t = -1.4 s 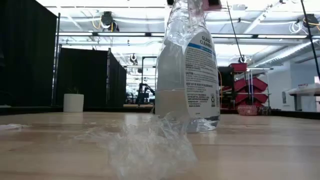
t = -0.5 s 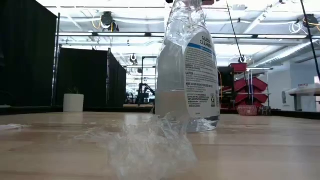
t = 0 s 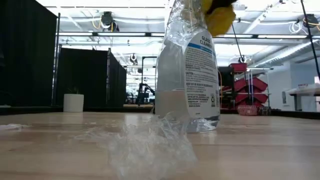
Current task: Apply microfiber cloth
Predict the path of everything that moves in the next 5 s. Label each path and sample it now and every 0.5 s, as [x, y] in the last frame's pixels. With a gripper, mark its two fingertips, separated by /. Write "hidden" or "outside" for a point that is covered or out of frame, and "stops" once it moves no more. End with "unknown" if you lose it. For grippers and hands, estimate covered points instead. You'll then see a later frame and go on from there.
pink smartphone: hidden hidden hidden [146, 35] [101, 61] [73, 88] [63, 104] [61, 111] [59, 117] stops
yellow microfiber cloth: [214, 14] [227, 23] [239, 32] [252, 42] [278, 94] [283, 109] [283, 109] [282, 109] [281, 109] [279, 106] [278, 113]
left gripper: outside outside outside [166, 24]/[163, 24] [128, 63]/[126, 61] [103, 96]/[104, 94] [95, 104]/[98, 101] [92, 94]/[98, 90] [86, 86]/[95, 82] [68, 85]/[75, 85] [55, 98]/[62, 96]
right gripper: [207, 13]/[210, 12] [222, 21]/[225, 20] [237, 28]/[240, 27] [251, 36]/[254, 35] [274, 88]/[277, 86] [277, 103]/[279, 101] [275, 102]/[278, 100] [274, 101]/[277, 100] [274, 98]/[277, 97] [277, 84]/[281, 82] [272, 84]/[275, 82]

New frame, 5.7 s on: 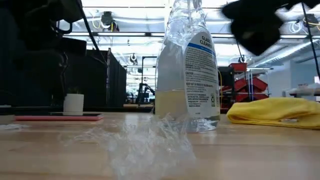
pink smartphone: [59, 117] [59, 117] [59, 117] [59, 117] [59, 117] [59, 117] [59, 117] [59, 117] [59, 117] [64, 116] [66, 116]
yellow microfiber cloth: [278, 113] [278, 113] [278, 113] [279, 113] [266, 115] [192, 114] [192, 114] [233, 119] [139, 116] [115, 112] [189, 112]
glass cleaner spray bottle: [187, 60] [178, 67] [177, 72] [178, 75] stops
left gripper: [58, 100]/[66, 98] [61, 102]/[68, 99] [37, 101]/[46, 97] [16, 98]/[28, 95] [37, 93]/[47, 91] [53, 91]/[61, 90] [59, 89]/[67, 89] [63, 90]/[69, 88] [66, 90]/[73, 88] stops
right gripper: [258, 55]/[239, 44] [183, 79]/[184, 76] [196, 95]/[201, 94] [232, 109]/[237, 109] [246, 120]/[250, 118] [175, 120]/[180, 118] [174, 120]/[178, 118] [203, 125]/[207, 122] [118, 122]/[124, 120] [104, 116]/[109, 115] [174, 117]/[179, 115]

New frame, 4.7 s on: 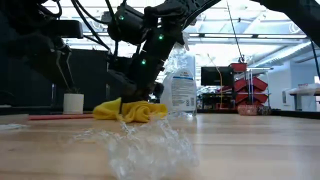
pink smartphone: [66, 116] [66, 116] [66, 116] [66, 116] [66, 116] [80, 117] [104, 119] [110, 120] [112, 120] [117, 120] [123, 120]
yellow microfiber cloth: [130, 111] [229, 113] [298, 116] [151, 115] [207, 115] [219, 116] [218, 116] [216, 118] [219, 119] [208, 116] [181, 108]
crumpled clear plastic film: [149, 147] [149, 147] [146, 148] [136, 150] stops
left gripper: [67, 91]/[74, 89] [65, 91]/[71, 89] [65, 93]/[71, 90] [54, 93]/[62, 91] [48, 102]/[56, 98] [73, 112]/[79, 109] [91, 107]/[97, 105] [82, 105]/[89, 102] [83, 119]/[91, 116] [93, 120]/[102, 117] [102, 118]/[110, 117]
right gripper: [120, 114]/[125, 114] [210, 118]/[214, 116] [298, 127]/[303, 125] [130, 121]/[135, 120] [189, 115]/[193, 114] [204, 116]/[208, 115] [199, 94]/[204, 93] [170, 83]/[176, 83] [147, 114]/[156, 114] [144, 110]/[153, 110] [138, 99]/[145, 100]

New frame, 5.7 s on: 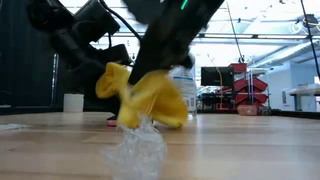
pink smartphone: [131, 120] [135, 120] [137, 121] [136, 121] [137, 121] [138, 121] [139, 122] [136, 122] [134, 121] stops
yellow microfiber cloth: [142, 97] [162, 110] [178, 112] [147, 109] [151, 108] [159, 106] [174, 103] [175, 109] [230, 114] [232, 91] [223, 114]
crumpled clear plastic film: [137, 150] [137, 150] [137, 150] [137, 150] [137, 150] [163, 150] [271, 154] stops
left gripper: [114, 116]/[122, 116] [120, 118]/[126, 116] [123, 120]/[130, 117] [121, 119]/[128, 117] [119, 118]/[126, 116] [119, 118]/[126, 116] [121, 121]/[128, 118] [122, 120]/[128, 118] [120, 112]/[125, 110] [102, 74]/[107, 71] [91, 105]/[101, 102]
right gripper: [130, 85]/[134, 86] [149, 108]/[154, 107] [162, 107]/[168, 107] [128, 104]/[134, 106] [136, 103]/[143, 104] [146, 99]/[153, 99] [153, 88]/[159, 86] [151, 101]/[157, 102] [204, 94]/[209, 92] [221, 57]/[226, 56] [158, 45]/[170, 60]

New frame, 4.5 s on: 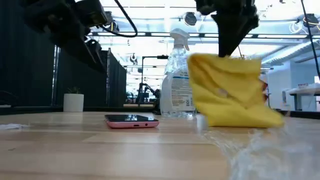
yellow microfiber cloth: [232, 91] [223, 114] stops
left gripper: [102, 74]/[107, 71] [91, 105]/[101, 102] [101, 123]/[111, 119] [88, 93]/[98, 90] [90, 69]/[95, 67] [94, 55]/[99, 52] [97, 46]/[100, 42] [91, 39]/[94, 35] [83, 32]/[86, 29] [78, 40]/[82, 37] [80, 44]/[83, 40]
right gripper: [221, 57]/[226, 56] [158, 45]/[170, 60] [139, 127]/[155, 125] [169, 46]/[175, 59] [192, 43]/[195, 47] [213, 37]/[216, 38] [232, 28]/[235, 30] [240, 34]/[242, 36] [245, 44]/[247, 46] [244, 44]/[246, 45] [244, 47]/[246, 49]

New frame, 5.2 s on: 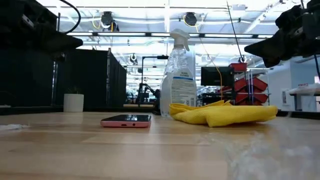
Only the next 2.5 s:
right gripper: [244, 48]/[246, 50] [249, 36]/[251, 37] [248, 40]/[250, 42] stops

